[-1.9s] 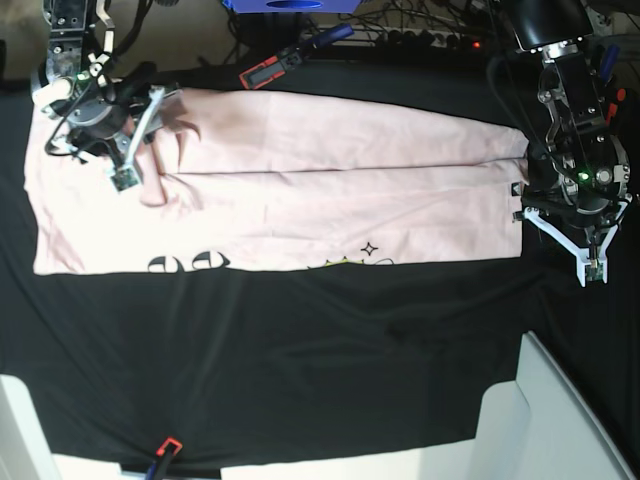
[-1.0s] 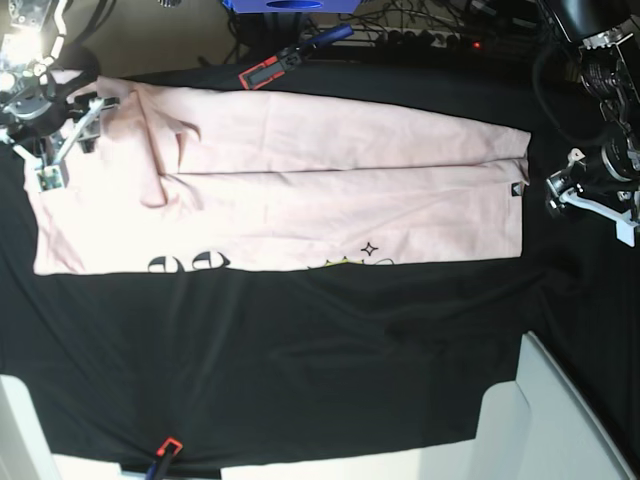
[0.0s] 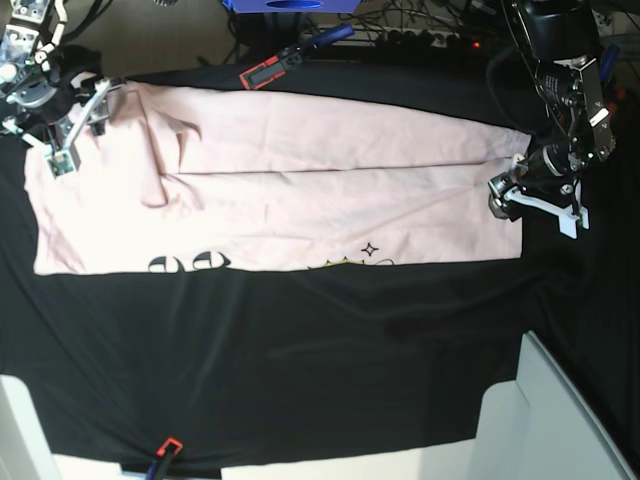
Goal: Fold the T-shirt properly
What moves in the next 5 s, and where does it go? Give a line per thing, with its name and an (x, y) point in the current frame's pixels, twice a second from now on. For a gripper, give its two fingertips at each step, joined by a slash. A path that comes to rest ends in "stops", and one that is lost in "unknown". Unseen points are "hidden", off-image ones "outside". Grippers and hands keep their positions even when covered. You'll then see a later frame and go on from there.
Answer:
pale pink printed T-shirt: (265, 183) (265, 183) (264, 181) (253, 180) (237, 180) (220, 180) (212, 180) (205, 179) (199, 179) stops
robot's left gripper: (524, 181)/(490, 200) (519, 182)/(500, 194) (511, 182)/(507, 185) (512, 190)/(510, 190) (484, 214)/(482, 214) (345, 211)/(343, 211) (275, 200)/(272, 200) (224, 192)/(222, 191) (215, 194)/(213, 193) (210, 192)/(186, 180) (243, 238)/(230, 233)

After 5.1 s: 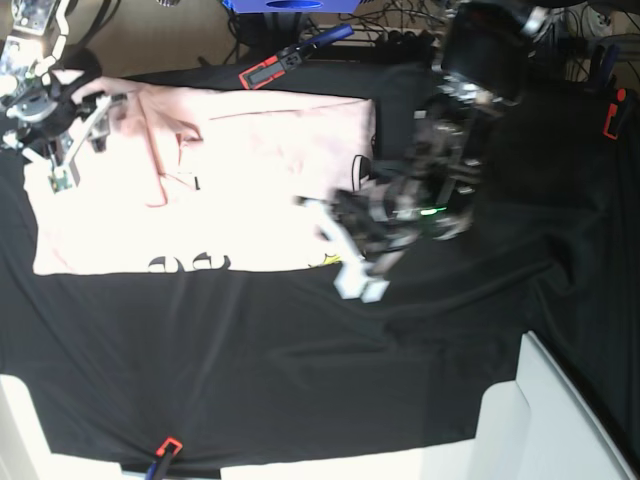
pale pink printed T-shirt: (199, 179) (199, 179) (199, 179) (199, 179) (199, 179) (198, 181) (204, 185) (221, 186) (244, 186) (262, 186) (269, 186)
robot's left gripper: (304, 224)/(303, 224) (484, 193)/(482, 193) (524, 181)/(522, 181) (517, 178)/(516, 178) (518, 179)/(517, 179) (527, 178)/(526, 178) (599, 171)/(596, 171) (617, 143)/(614, 143) (615, 138)/(612, 139) stops
robot's right gripper: (100, 143)/(69, 152) (58, 196)/(15, 196) (33, 195)/(6, 178) (55, 193)/(32, 174) (96, 187)/(68, 175) (96, 172)/(94, 172) (68, 218)/(65, 217) (133, 214)/(129, 214) (214, 189)/(210, 190) (280, 180)/(276, 182) (306, 183)/(302, 185)

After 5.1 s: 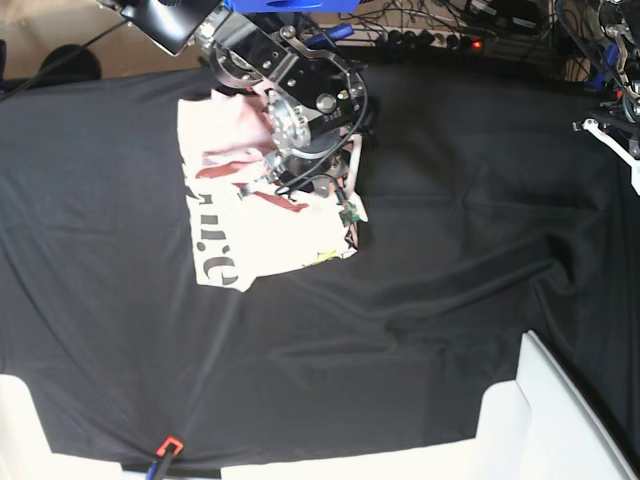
robot's left gripper: (613, 138)/(610, 138) (607, 135)/(604, 135) (605, 130)/(603, 130) (606, 130)/(604, 130) (607, 130)/(604, 130) (607, 131)/(604, 131) (607, 138)/(604, 139) (517, 158)/(513, 156) (463, 201)/(440, 179) (619, 147)/(612, 145) outside/(638, 118)
robot's right gripper: (305, 188)/(301, 190) (375, 155)/(336, 184) (296, 254)/(243, 272) (201, 191)/(197, 192) (246, 143)/(243, 143) (252, 168)/(218, 174) (271, 183)/(234, 190) (226, 202)/(189, 204) (134, 200)/(100, 199) (173, 218)/(138, 220) (169, 200)/(134, 201)

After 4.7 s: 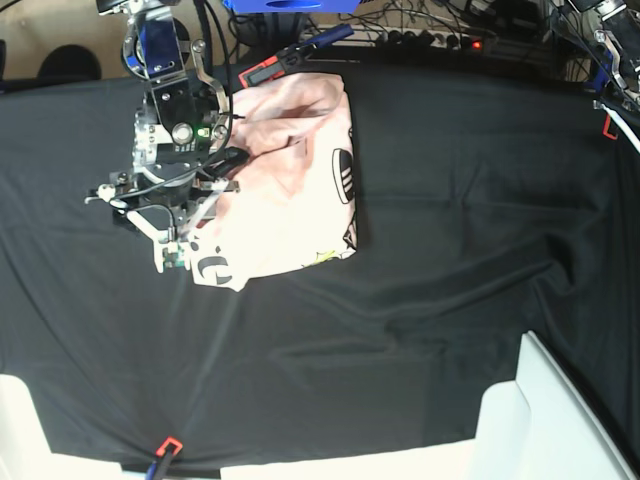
robot's left gripper: outside/(637, 122) outside/(637, 119) outside/(637, 117) outside/(637, 116) (637, 110)/(630, 109) (636, 109)/(629, 108) (631, 106)/(624, 105) stops
robot's right gripper: (174, 225)/(139, 226) (166, 188)/(130, 189) (203, 192)/(167, 195) (205, 201)/(170, 205) (200, 200)/(196, 201) (254, 204)/(250, 205) (310, 220)/(307, 221) (347, 228)/(344, 230) (359, 246)/(356, 248) (395, 246)/(368, 266) (329, 221)/(327, 222)

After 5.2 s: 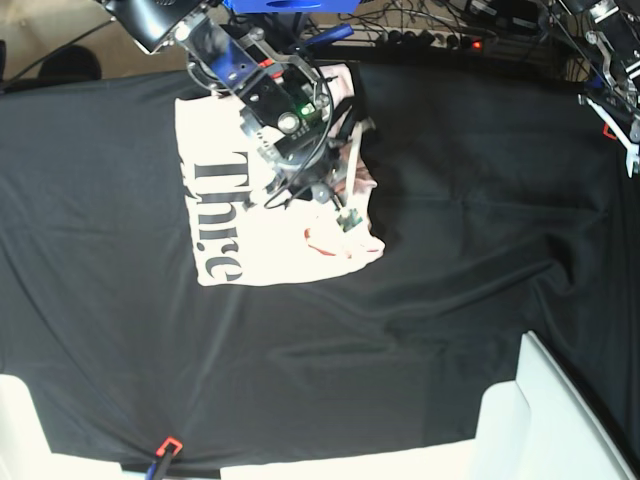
pale pink printed T-shirt: (277, 184) (277, 184) (277, 184) (277, 184) (277, 184) (271, 181) (298, 199) (345, 238) (346, 261) (323, 275) (262, 274)
robot's left gripper: (627, 112)/(620, 111) (604, 133)/(598, 133) (521, 175)/(480, 174) (410, 177)/(369, 176) (348, 177)/(309, 176) (301, 172)/(272, 169) (318, 171)/(314, 170) (379, 227)/(374, 224) (391, 257)/(388, 251) (368, 299)/(366, 294) (275, 311)/(274, 305)
robot's right gripper: (321, 192)/(319, 193) (323, 149)/(322, 150) (292, 203)/(290, 204) (272, 191)/(270, 191) (274, 174)/(272, 175) (269, 168)/(267, 169) (206, 199)/(203, 199) (185, 194)/(176, 195) (186, 196)/(177, 196) (181, 193)/(181, 193) (181, 192)/(181, 192)

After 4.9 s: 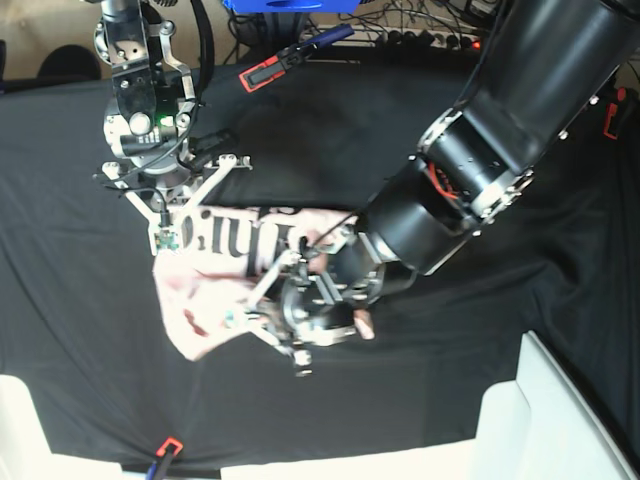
pale pink printed T-shirt: (262, 275) (260, 271) (262, 289) (266, 316) (264, 315) (262, 309) (261, 309) (260, 308) (265, 304) (270, 299) (270, 299)
robot's left gripper: (287, 310)/(286, 304) (284, 302)/(284, 296) (296, 372)/(291, 319) (313, 471)/(293, 411) (300, 428)/(289, 365) (299, 442)/(287, 388) (335, 338)/(335, 338) (303, 279)/(302, 279) (320, 234)/(320, 234) (322, 317)/(322, 317) (298, 363)/(298, 363)
robot's right gripper: (182, 192)/(182, 192) (180, 191)/(180, 191) (181, 182)/(181, 182) (181, 182)/(181, 182) (181, 186)/(181, 186) (181, 186)/(181, 186) (183, 196)/(183, 196) (183, 186)/(182, 186) (184, 176)/(184, 176) stops

